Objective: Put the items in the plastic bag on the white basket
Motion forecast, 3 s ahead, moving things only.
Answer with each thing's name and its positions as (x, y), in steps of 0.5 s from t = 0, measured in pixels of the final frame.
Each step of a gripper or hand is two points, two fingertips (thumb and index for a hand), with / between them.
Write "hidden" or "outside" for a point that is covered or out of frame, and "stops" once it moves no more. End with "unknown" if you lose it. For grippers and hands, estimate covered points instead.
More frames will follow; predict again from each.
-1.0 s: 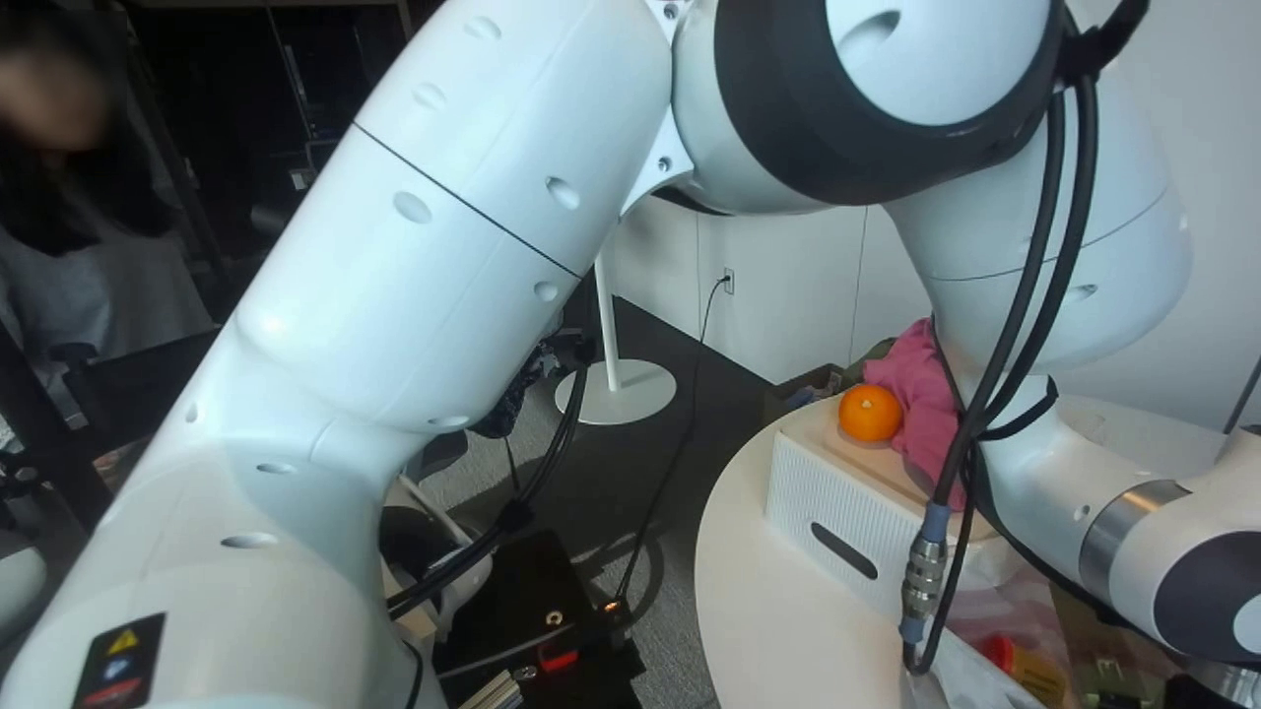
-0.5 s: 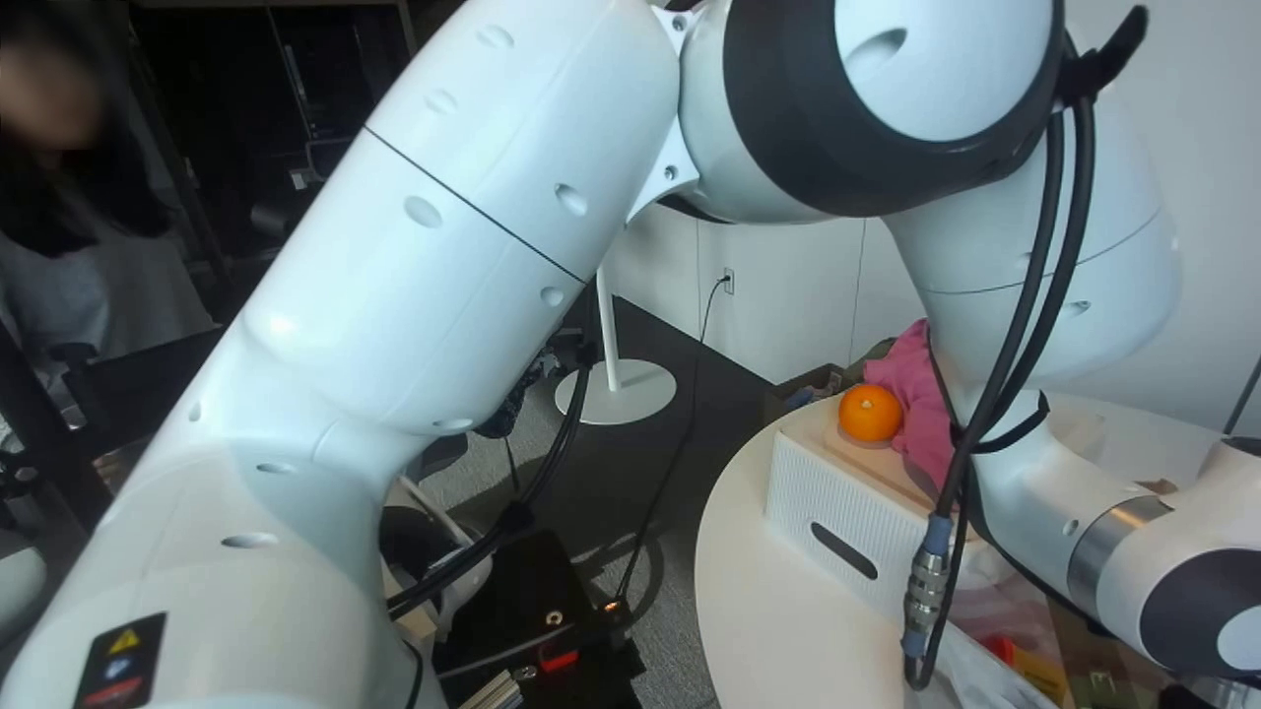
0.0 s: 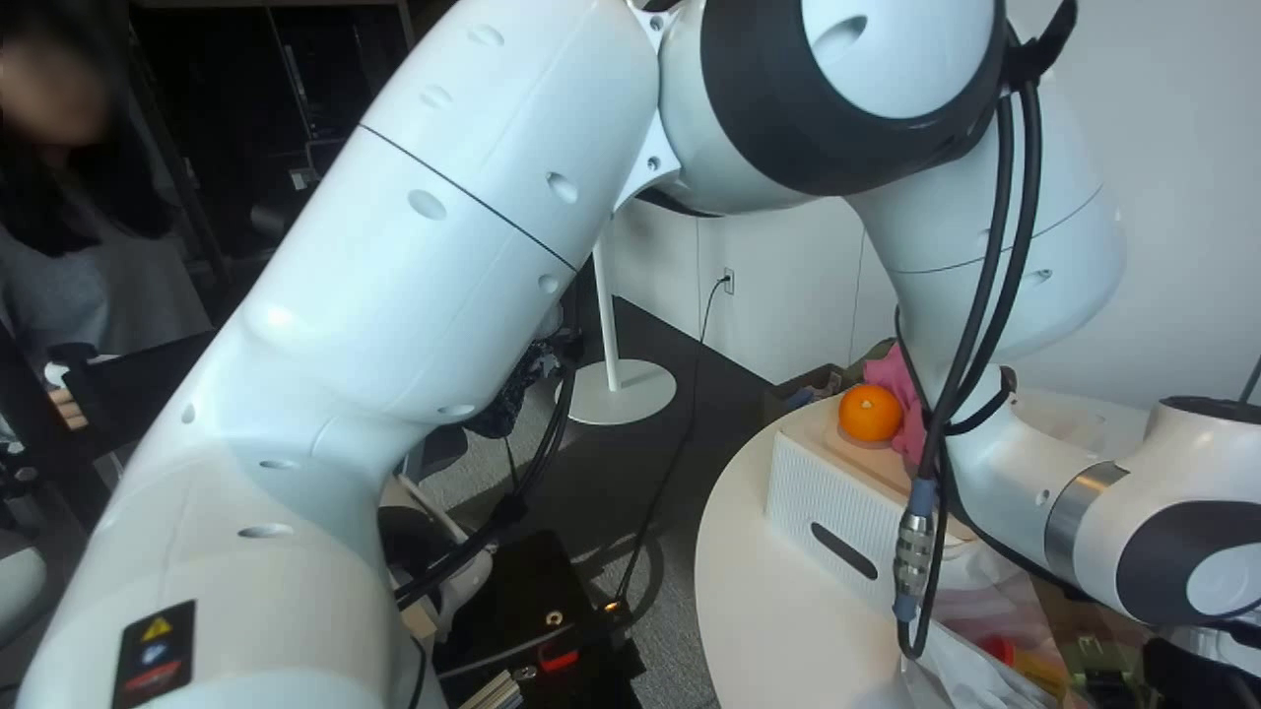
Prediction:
yellow-green tub with purple lid: hidden hidden (1047, 556) (936, 484) (857, 434) (862, 443) (863, 447)
white handheld controller: hidden (30, 284) (10, 181) hidden hidden (63, 217) hidden
human hand: outside (23, 285)/(60, 297) (16, 179)/(53, 183) outside outside (87, 217)/(104, 228) outside
gripper: outside outside (1056, 555)/(1030, 530) (916, 425)/(892, 406) (867, 454)/(844, 435) (885, 458)/(845, 429) (913, 440)/(852, 397)

